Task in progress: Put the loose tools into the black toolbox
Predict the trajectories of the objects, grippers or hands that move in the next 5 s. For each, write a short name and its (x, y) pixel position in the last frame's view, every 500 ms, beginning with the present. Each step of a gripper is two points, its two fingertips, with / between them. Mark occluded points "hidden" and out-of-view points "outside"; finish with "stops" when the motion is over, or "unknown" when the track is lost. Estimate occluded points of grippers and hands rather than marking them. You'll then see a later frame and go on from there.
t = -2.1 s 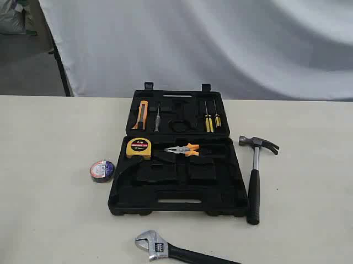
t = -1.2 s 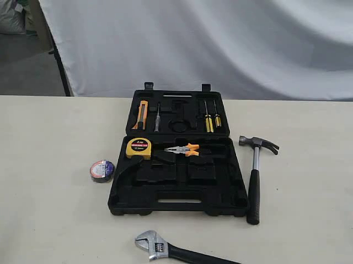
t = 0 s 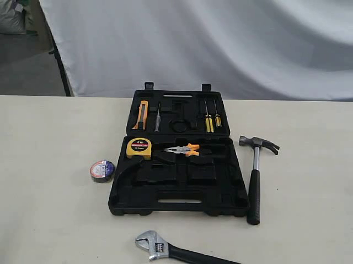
roll of electrical tape: (102, 171) (102, 171) (102, 171) (102, 171) (102, 171) (102, 171) (102, 171) (102, 171) (103, 172) (92, 162) (79, 148)
robot's right gripper: outside outside (348, 166)/(348, 166) (259, 188)/(259, 188) (178, 180)/(178, 180) (174, 141)/(174, 141) (111, 150)/(113, 149) (83, 164)/(106, 151) (89, 174)/(110, 159) (87, 189)/(108, 172) (58, 163)/(83, 149)

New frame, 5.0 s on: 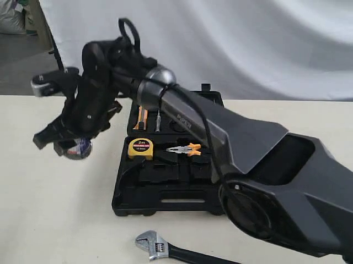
roll of electrical tape: (78, 147) (131, 98) (169, 110) (180, 116) (183, 122) (184, 123) (181, 123) stops
robot's right gripper: (56, 152)/(82, 138) (114, 100)/(138, 92) (159, 112)/(179, 106) (164, 119)/(182, 113) (168, 124)/(186, 118) (168, 123)/(186, 119) (167, 125)/(188, 121) (181, 107)/(195, 103) (207, 121)/(207, 121) (220, 153)/(220, 153) (165, 188)/(165, 188)

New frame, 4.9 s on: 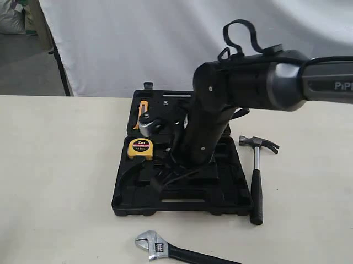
adjustable wrench: (185, 253) (185, 253) (185, 253) (185, 253) (184, 254) (183, 255) (185, 255) (191, 241) (199, 207) (191, 177) (187, 164)
robot's right gripper: (178, 178)/(178, 178) (138, 212)/(143, 206) (135, 240)/(159, 212) outside/(164, 238) outside/(162, 239) outside/(159, 242) outside/(159, 241) (145, 252)/(162, 226) (168, 203)/(185, 184) (157, 167)/(173, 148) (157, 175)/(166, 155)

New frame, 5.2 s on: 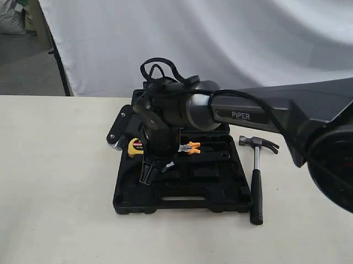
robot's right gripper: (162, 157)/(162, 157) (163, 156)/(163, 156) (162, 150)/(162, 150) (166, 161)/(166, 161) (166, 164)/(166, 164) (172, 164)/(172, 164) (196, 140)/(196, 140) (209, 164)/(209, 164) (202, 155)/(202, 155) (203, 161)/(203, 161) (188, 145)/(188, 145)

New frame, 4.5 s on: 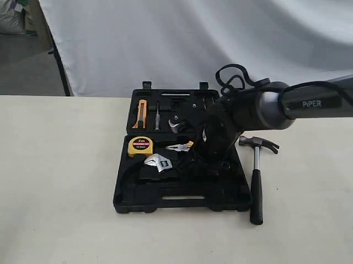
robot's right gripper: (203, 161)/(203, 161) (188, 145)/(188, 145) (183, 150)/(183, 150) (183, 159)/(183, 159) (198, 121)/(198, 121) (253, 112)/(253, 112) (268, 132)/(268, 132) (265, 146)/(269, 144) (259, 140)/(282, 138) (248, 142)/(269, 147) (252, 151)/(260, 152)

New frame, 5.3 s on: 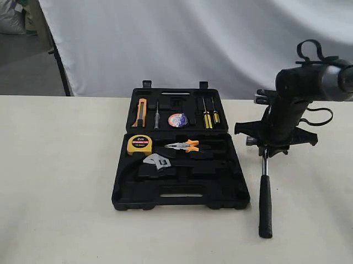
claw hammer: (265, 184) (274, 178) (229, 184) (183, 189) (177, 182) (183, 181) (183, 181) (181, 178) (180, 175) stops
robot's right gripper: (261, 149)/(270, 150) (261, 137)/(270, 137) (202, 140)/(209, 136) (139, 169)/(144, 161) (134, 179)/(136, 169) (146, 181)/(147, 171) (145, 181)/(145, 171) (142, 187)/(144, 163) (126, 158)/(138, 123) (154, 141)/(154, 141) (160, 171)/(160, 171)

